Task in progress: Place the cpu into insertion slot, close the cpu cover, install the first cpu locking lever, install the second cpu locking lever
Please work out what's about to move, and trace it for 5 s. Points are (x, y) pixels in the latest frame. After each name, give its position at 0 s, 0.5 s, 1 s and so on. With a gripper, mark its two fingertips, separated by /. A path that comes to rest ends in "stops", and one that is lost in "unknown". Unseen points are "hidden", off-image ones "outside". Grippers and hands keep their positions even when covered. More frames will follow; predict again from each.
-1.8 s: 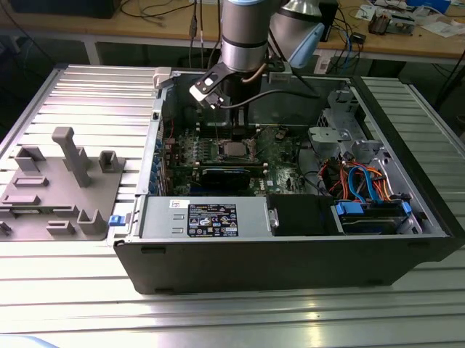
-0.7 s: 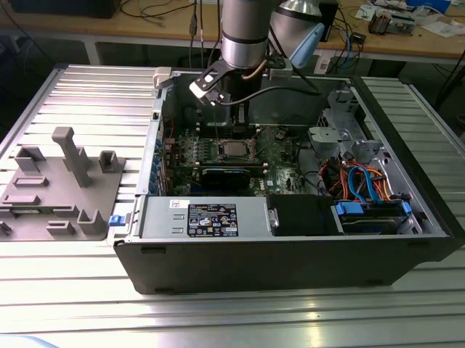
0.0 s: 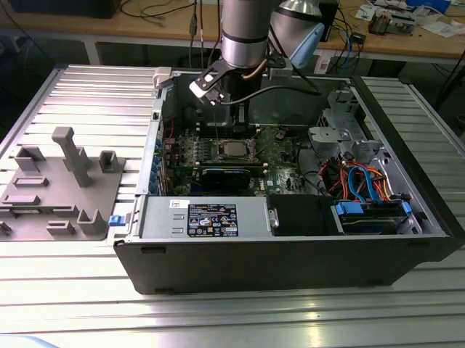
gripper: (236, 137)/(236, 137) (237, 129)/(237, 128) (237, 126)/(237, 126) (238, 124)/(238, 124) (238, 124)/(238, 124) (239, 124)/(239, 124) (243, 124)/(243, 124) (247, 124)/(247, 124) (250, 124)/(250, 124) (253, 125)/(253, 124) (255, 126)/(255, 126)

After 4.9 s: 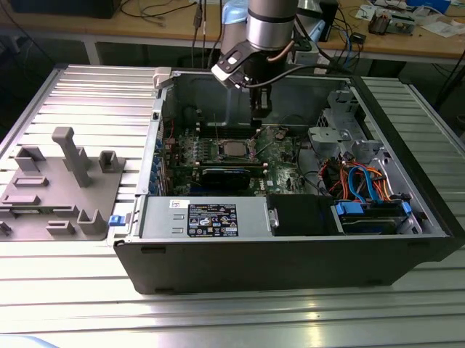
gripper: (255, 126)/(255, 125) (257, 126)/(257, 126) (262, 128)/(262, 128) (265, 128)/(265, 128) (266, 128)/(266, 128) (269, 129)/(269, 129) (274, 129)/(274, 129) (277, 130)/(276, 129) (280, 130)/(280, 130) (280, 133)/(280, 133) (279, 135)/(279, 135)

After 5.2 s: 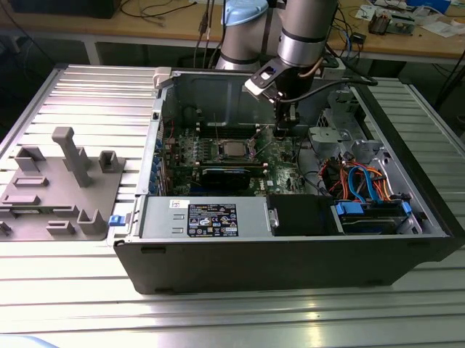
gripper: (278, 135)/(278, 135) (277, 135)/(277, 135) (276, 135)/(276, 135) (275, 135)/(275, 135) (275, 135)/(275, 135) (275, 135)/(275, 135) (274, 135)/(274, 135) (271, 135)/(271, 135) (269, 135)/(269, 134) stops

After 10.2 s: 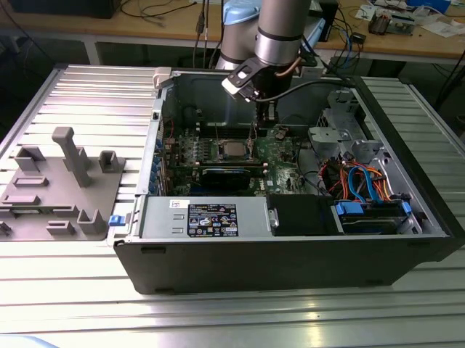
metal CPU socket cover: (252, 139) (250, 139) (244, 143) (235, 149) stops
gripper: (260, 135)/(260, 134) (259, 134)/(259, 134) (259, 134)/(259, 134) (259, 134)/(259, 134) (258, 134)/(258, 134) (255, 135)/(255, 135) (247, 138)/(247, 137) (243, 141)/(243, 141) (240, 141)/(240, 141) stops

